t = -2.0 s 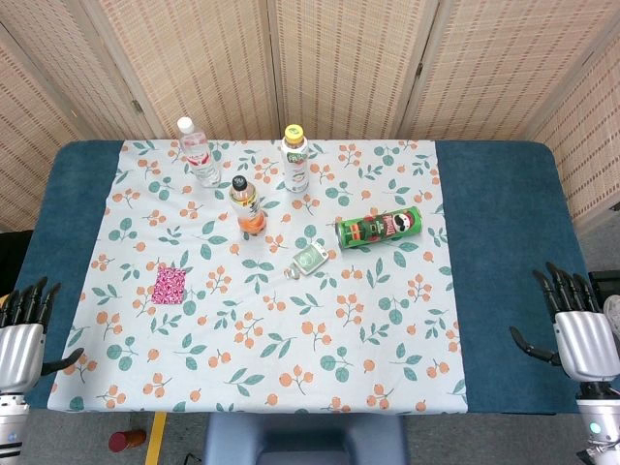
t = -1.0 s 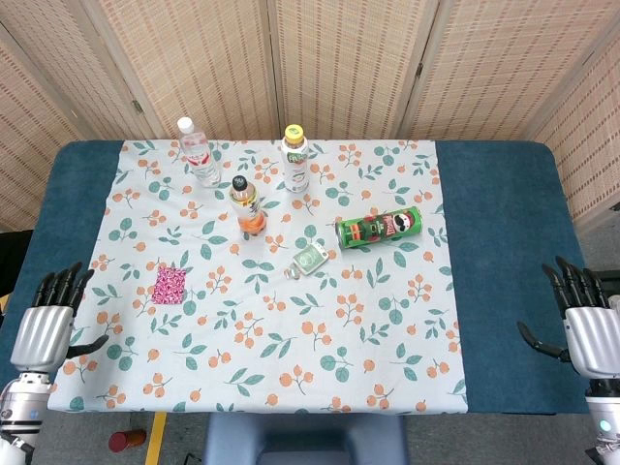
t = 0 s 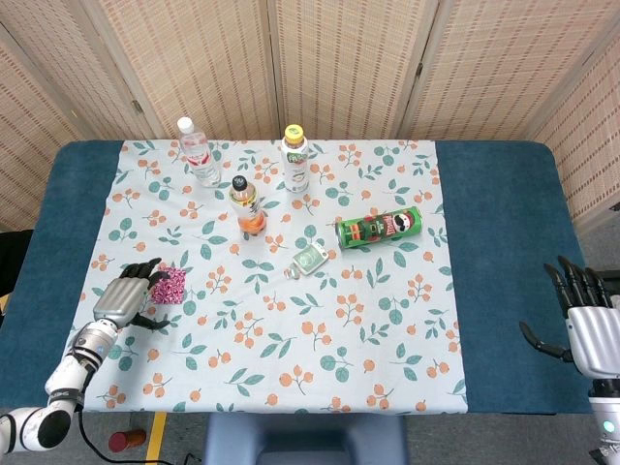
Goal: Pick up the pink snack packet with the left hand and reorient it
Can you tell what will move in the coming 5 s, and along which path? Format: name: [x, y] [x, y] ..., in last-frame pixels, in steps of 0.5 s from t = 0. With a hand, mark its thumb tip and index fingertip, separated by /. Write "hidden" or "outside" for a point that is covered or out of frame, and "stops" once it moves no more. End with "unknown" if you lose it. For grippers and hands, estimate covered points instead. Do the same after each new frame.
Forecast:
pink patterned card: [169, 286] [169, 286] [169, 286] [167, 289] [163, 300] [162, 301] [162, 302] [159, 313] [158, 314] [158, 314] [153, 316]
pink patterned card: [168, 285] [168, 285] [167, 286] [163, 290] [156, 314] [155, 323] [156, 320] [148, 335] stops
left robot hand: [169, 323]/[170, 276] [181, 316]/[170, 277] [182, 311]/[171, 274] [177, 321]/[165, 285] [171, 343]/[159, 304] [176, 342]/[163, 303] [177, 337]/[163, 298] [170, 356]/[157, 318] [172, 353]/[160, 312] [185, 359]/[175, 319] [178, 360]/[168, 321]

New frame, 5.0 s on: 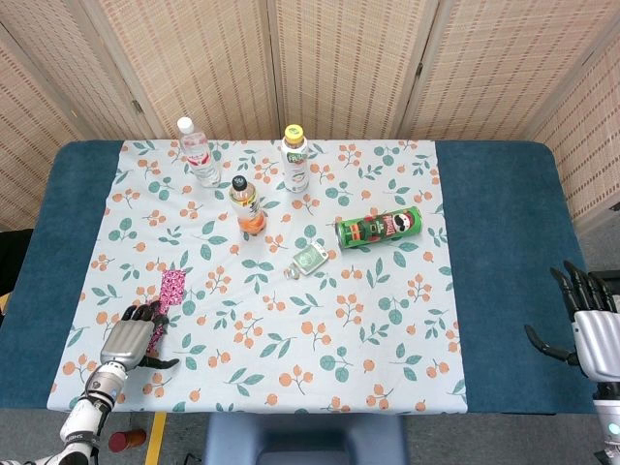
pink patterned card: [153, 316] [130, 322] stops
pink patterned card: [147, 335] [138, 338] [138, 341] [145, 341] [152, 342] [156, 342] [156, 342] [166, 340] stops
left robot hand: [178, 360]/[168, 321] [157, 353]/[141, 318] [157, 358]/[141, 321] [159, 368]/[144, 330] [171, 374]/[159, 334] [172, 369]/[159, 328] [162, 374]/[148, 336] [173, 372]/[160, 331] [158, 347]/[159, 298] [171, 313]/[175, 267] [176, 311]/[180, 265]

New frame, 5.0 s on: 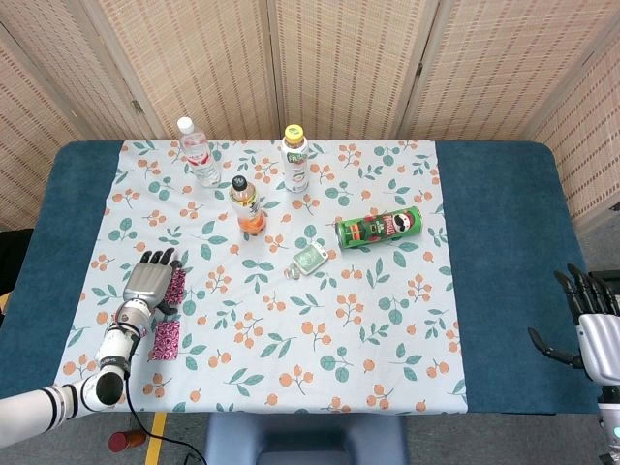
pink patterned card: [172, 287] [172, 287] [173, 287] [170, 295] [160, 312] [164, 335] stops
left robot hand: [176, 311]/[180, 265] [171, 309]/[175, 265] [169, 308]/[174, 266] [166, 315]/[169, 274] [156, 333]/[156, 292] [159, 355]/[158, 314] [162, 360]/[164, 318] [163, 361]/[164, 318] [161, 363]/[162, 317] [157, 358]/[157, 310] [146, 346]/[142, 298]

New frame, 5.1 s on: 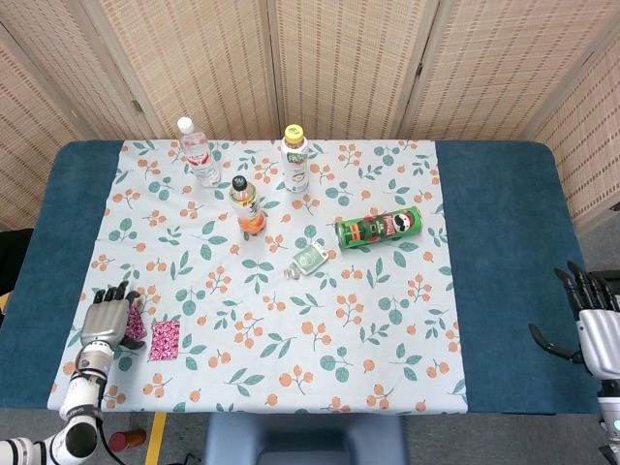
pink patterned card: [129, 324] [129, 324] [128, 324] [128, 324] [128, 324] [128, 323] [144, 321] [164, 337] stops
left robot hand: [144, 344]/[139, 295] [140, 344]/[132, 298] [132, 346]/[124, 300] [134, 346]/[126, 303] [134, 346]/[126, 304] [130, 344]/[125, 304] [144, 342]/[140, 301] [159, 358]/[163, 315] stops

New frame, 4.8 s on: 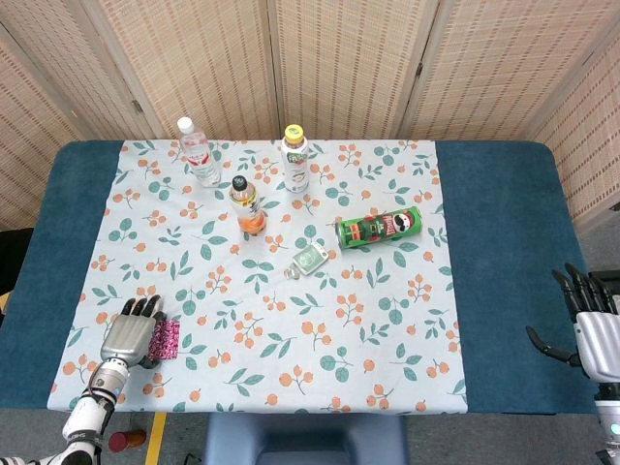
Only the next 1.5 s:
left robot hand: [159, 361]/[165, 318] [162, 362]/[168, 317] [137, 335]/[132, 288] [108, 326]/[93, 278]
right robot hand: [527, 327]/[552, 270] [528, 327]/[553, 270] [536, 328]/[557, 270] [539, 332]/[556, 273]

